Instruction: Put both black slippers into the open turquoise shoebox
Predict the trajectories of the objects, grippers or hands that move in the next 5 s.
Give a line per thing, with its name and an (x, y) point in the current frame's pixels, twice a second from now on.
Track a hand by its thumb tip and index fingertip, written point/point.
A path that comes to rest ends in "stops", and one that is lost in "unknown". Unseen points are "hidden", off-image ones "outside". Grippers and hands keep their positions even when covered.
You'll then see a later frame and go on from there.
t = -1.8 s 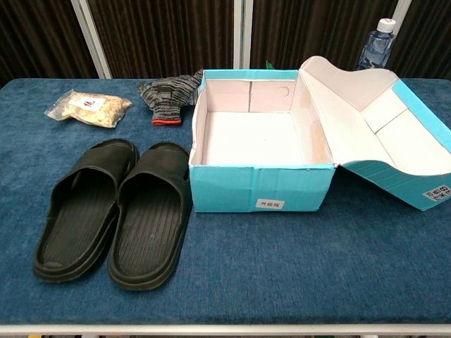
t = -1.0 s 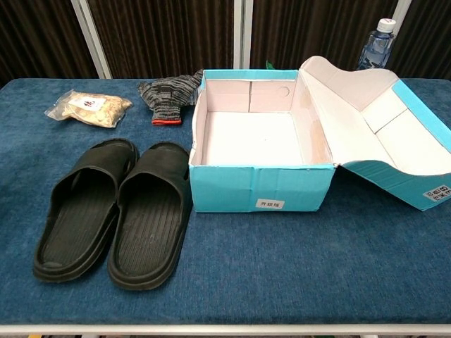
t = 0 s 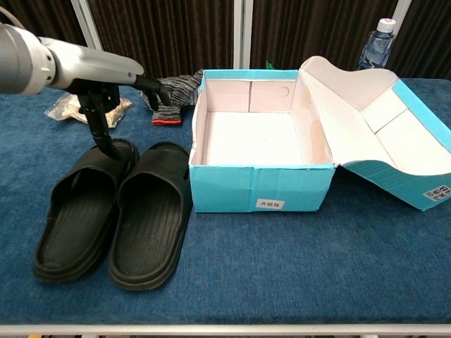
black slipper: (151, 213) (151, 213) (151, 213) (151, 213) (139, 187) (159, 110) (245, 51) (295, 67) (303, 95) (304, 113) (296, 128)
five-fingered robot hand: (118, 158)/(168, 104) (139, 174)/(181, 126) (143, 176)/(179, 139) (145, 175)/(174, 146) (128, 145)/(154, 117) (139, 68)/(164, 46) (221, 17)/(235, 0) (269, 42)/(275, 13) (274, 72)/(280, 42) (272, 97)/(279, 68) (267, 117)/(274, 89)

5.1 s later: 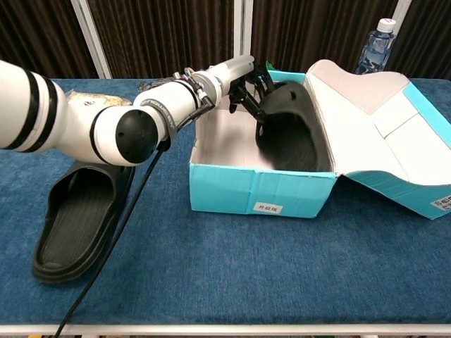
black slipper: (82, 211) (82, 211) (82, 211) (82, 211) (82, 211) (83, 211) (83, 207) (79, 176) (125, 64) (239, 58) (265, 83)
five-fingered robot hand: (266, 120)/(273, 91) (270, 125)/(281, 91) (269, 114)/(283, 51) (186, 97)/(215, 25) (66, 143)/(107, 80) (77, 187)/(119, 132) (83, 182)/(118, 142) (79, 132)/(95, 112) (121, 22)/(127, 0) (235, 13)/(235, 2) (266, 44)/(259, 25)

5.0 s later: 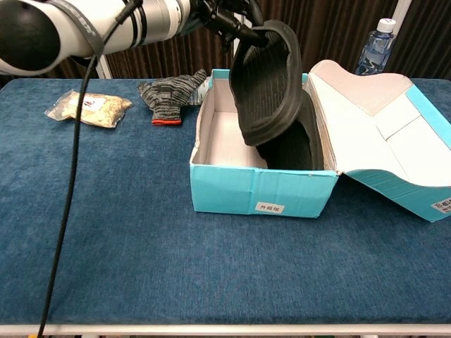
black slipper: (289, 132) (289, 132) (289, 132) (288, 133) (287, 131) (276, 130) (272, 130) stops
black slipper: (266, 82) (261, 90) (253, 107) (249, 119) (245, 124) (234, 122) (230, 121) (228, 120) stops
turquoise shoebox: (314, 143) (314, 143) (314, 143) (311, 142) (309, 141) (301, 141) stops
five-fingered robot hand: (266, 43)/(260, 25) (256, 51)/(251, 36) (240, 77)/(241, 58) (234, 102)/(233, 81) (229, 115)/(229, 93) (220, 117)/(221, 92) (212, 100)/(226, 49) (216, 86)/(239, 37) (232, 86)/(249, 73) (234, 96)/(244, 84) (216, 68)/(227, 55)

